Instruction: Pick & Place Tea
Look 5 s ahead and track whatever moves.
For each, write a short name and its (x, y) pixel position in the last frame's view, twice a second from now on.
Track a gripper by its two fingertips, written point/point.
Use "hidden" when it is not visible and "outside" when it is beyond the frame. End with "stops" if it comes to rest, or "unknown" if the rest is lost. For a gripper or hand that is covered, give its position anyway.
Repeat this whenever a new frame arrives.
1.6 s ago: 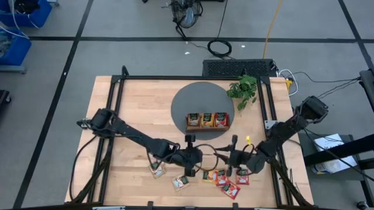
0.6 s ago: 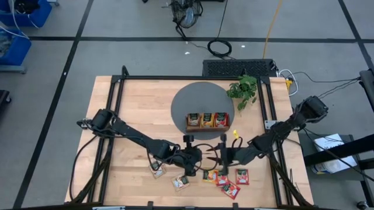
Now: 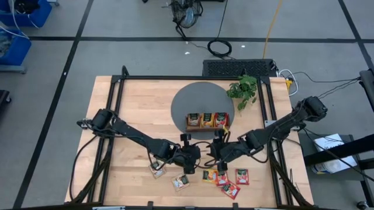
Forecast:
robot's left gripper: (199, 150)/(199, 151) (200, 148)/(200, 148) (200, 148)/(200, 148) (198, 147)/(198, 152) (189, 151)/(189, 159) (187, 151)/(188, 158) (186, 151)/(187, 158) (186, 151)/(187, 158) (187, 151)/(187, 158) (192, 165)/(191, 172) (200, 165)/(199, 173)
robot's right gripper: (206, 153)/(206, 147) (205, 153)/(204, 147) (203, 151)/(203, 151) (206, 146)/(206, 146) (221, 122)/(221, 122) (222, 118)/(222, 118) (221, 119)/(221, 119) (221, 121)/(221, 121) (221, 120)/(221, 117) (217, 168)/(216, 167) (218, 187)/(218, 187)

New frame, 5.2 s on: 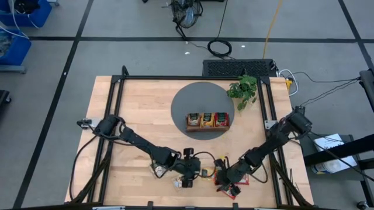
yellow tea bag: (209, 174) (207, 172) (209, 170) (210, 168) (203, 170) hidden hidden hidden (214, 155) (213, 159) (209, 159)
red tea bag: (220, 177) hidden hidden hidden hidden (219, 166) stops
robot's left gripper: (199, 166)/(199, 173) (199, 161)/(200, 168) (200, 162)/(201, 168) (202, 164)/(202, 170) (199, 164)/(199, 164) (196, 162)/(196, 162) (197, 160)/(197, 160) (198, 159)/(198, 159) (197, 157)/(197, 164) (202, 154)/(202, 165) (202, 160)/(202, 162)
robot's right gripper: (214, 185)/(214, 185) (212, 180)/(212, 180) (211, 178)/(211, 178) (212, 176)/(212, 176) (210, 175)/(210, 175) (206, 164)/(206, 163) (203, 167)/(202, 159) (200, 158)/(200, 157) (207, 154)/(207, 154) (209, 159)/(209, 159) (208, 158)/(208, 157)

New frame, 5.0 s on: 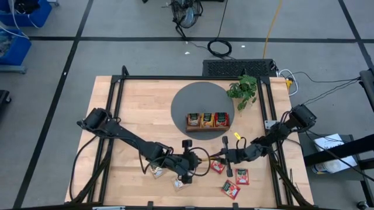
robot's left gripper: (202, 160)/(202, 162) (196, 158)/(196, 159) (193, 157)/(193, 157) (193, 157)/(193, 157) (194, 155)/(195, 157) (198, 147)/(200, 155) (202, 153)/(202, 161) (203, 158)/(203, 158) (199, 155)/(199, 155) stops
robot's right gripper: (208, 158)/(208, 157) (208, 159)/(208, 157) (203, 162)/(202, 156) (196, 161)/(195, 155) (198, 159)/(198, 159) (205, 154)/(205, 154) (205, 156)/(205, 156) (205, 155)/(205, 155) (206, 160)/(205, 156) (200, 160)/(200, 155) (200, 157)/(200, 157)

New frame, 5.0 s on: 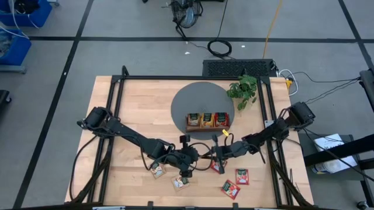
yellow tea bag: (202, 157) (203, 143) (205, 129) (206, 120) stops
robot's left gripper: (199, 154)/(199, 154) (186, 154)/(186, 160) (182, 158)/(182, 161) (182, 158)/(182, 159) (182, 158)/(182, 159) (181, 157)/(181, 158) (174, 156)/(175, 157) (157, 167)/(157, 169) (147, 159)/(149, 165) (149, 159)/(150, 169) (150, 161)/(152, 171)
robot's right gripper: (200, 157)/(200, 157) (203, 139)/(203, 139) (205, 121)/(205, 121) (203, 120)/(203, 120) (203, 119)/(203, 117) (201, 124)/(200, 119) (201, 158)/(200, 156) (198, 170)/(198, 170) (200, 175)/(200, 175) stops

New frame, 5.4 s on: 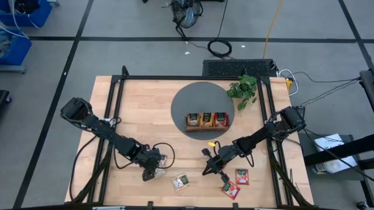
beige tea bag: (157, 169) (159, 169) (161, 167) (163, 163) hidden hidden hidden hidden hidden (193, 120) (193, 120)
robot's left gripper: (153, 163)/(155, 172) (154, 166)/(155, 169) (157, 165)/(157, 166) (167, 152)/(167, 152) (182, 128)/(182, 128) (188, 122)/(188, 122) (187, 120)/(187, 120) (187, 122)/(187, 122) (189, 116)/(189, 121) (194, 148)/(193, 154) (196, 181)/(196, 182)
robot's right gripper: (201, 175)/(201, 175) (201, 175)/(201, 175) (201, 175)/(201, 175) (200, 175)/(200, 175) (212, 174)/(212, 174) (217, 167)/(217, 167) stops

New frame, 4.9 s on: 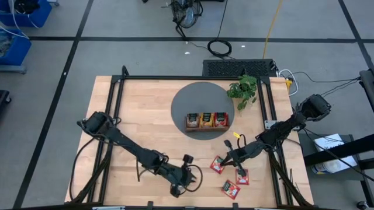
robot's left gripper: (197, 178)/(196, 181) (195, 179)/(195, 180) (195, 168)/(194, 169) (198, 164)/(198, 165) (206, 174)/(206, 174) (212, 173)/(212, 174) (212, 173)/(211, 173) (211, 173)/(211, 173) (211, 175)/(211, 175) (213, 168)/(213, 168) (215, 167)/(215, 168)
robot's right gripper: (219, 166)/(219, 166) (218, 165)/(218, 165) (218, 163)/(218, 163) (218, 160)/(218, 160) (218, 164)/(218, 164) (223, 160)/(223, 160) (225, 167)/(225, 164) (223, 164)/(225, 160) (224, 164)/(226, 161) stops

